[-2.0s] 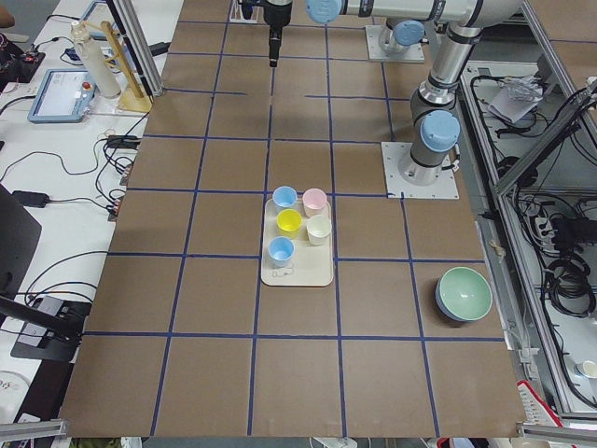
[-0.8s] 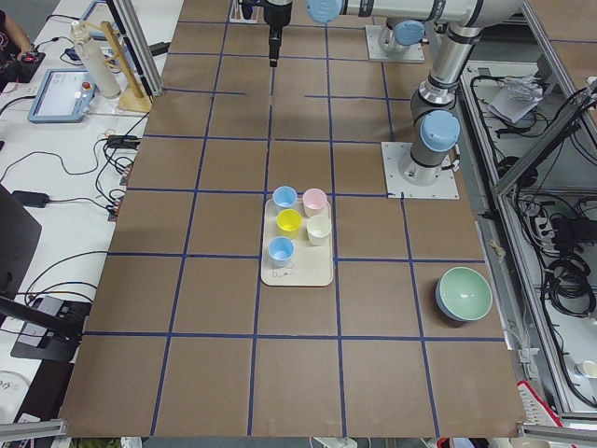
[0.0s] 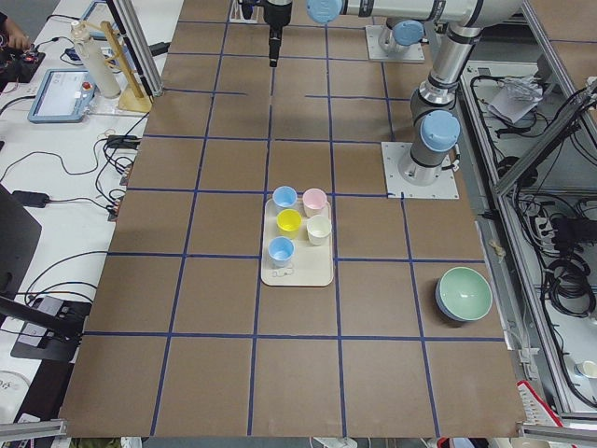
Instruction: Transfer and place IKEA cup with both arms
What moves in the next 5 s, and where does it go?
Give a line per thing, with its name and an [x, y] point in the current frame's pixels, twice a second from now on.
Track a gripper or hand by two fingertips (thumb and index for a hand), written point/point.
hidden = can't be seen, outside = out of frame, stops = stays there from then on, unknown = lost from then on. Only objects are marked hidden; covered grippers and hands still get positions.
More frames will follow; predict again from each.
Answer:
person's hand: [16, 45]/[21, 49] [14, 47]/[17, 53] [13, 50]/[13, 56] [11, 52]/[9, 59] outside outside outside outside outside outside outside

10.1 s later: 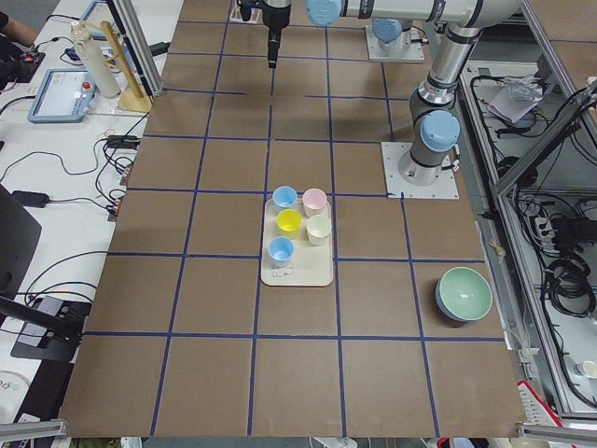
robot's left gripper: [272, 68]/[274, 48] [273, 70]/[274, 47] [278, 78]/[279, 51] [281, 62]/[280, 33] [273, 34]/[272, 2] [271, 17]/outside [276, 10]/outside [275, 9]/outside [277, 6]/outside outside outside
robot's right gripper: outside outside outside outside/[262, 5] outside/[271, 11] outside/[278, 16] stops

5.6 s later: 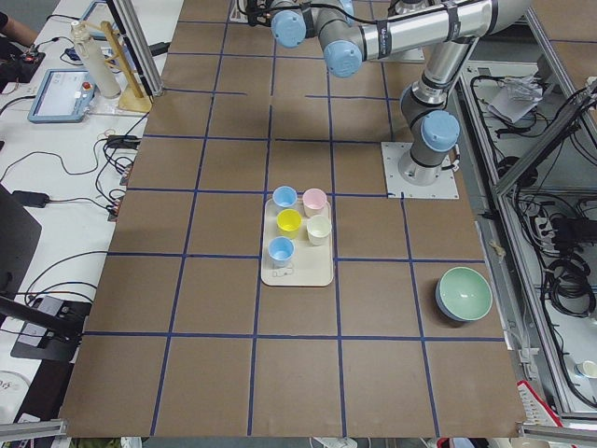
grey plastic cup: hidden hidden hidden [275, 125] [288, 176] [300, 214] [308, 233] [315, 251] [318, 258] stops
robot's left gripper: outside [270, 28]/[270, 27] [270, 82]/[270, 81] [281, 133]/[282, 132] [299, 174]/[300, 173] [308, 211]/[309, 210] [325, 245]/[327, 244] [331, 252]/[332, 252] [326, 253]/[328, 253] [324, 255]/[329, 253] [317, 254]/[340, 243]
robot's right gripper: outside/[278, 14] outside/[269, 8] outside/[276, 5] outside outside outside stops

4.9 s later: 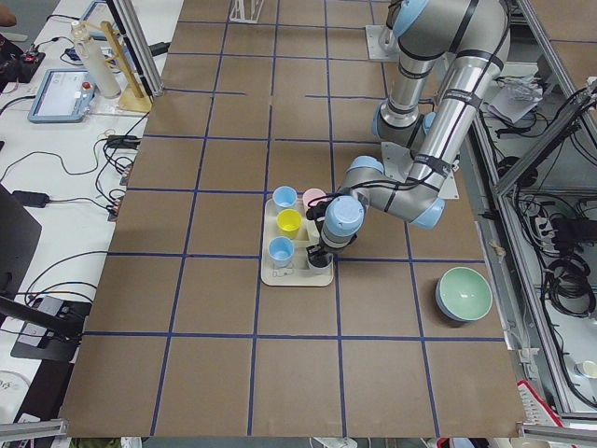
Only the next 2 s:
robot's left gripper: [318, 255]/[338, 246] [317, 248]/[339, 229] [305, 210]/[320, 185] [289, 151]/[299, 127] [287, 95]/[290, 74]

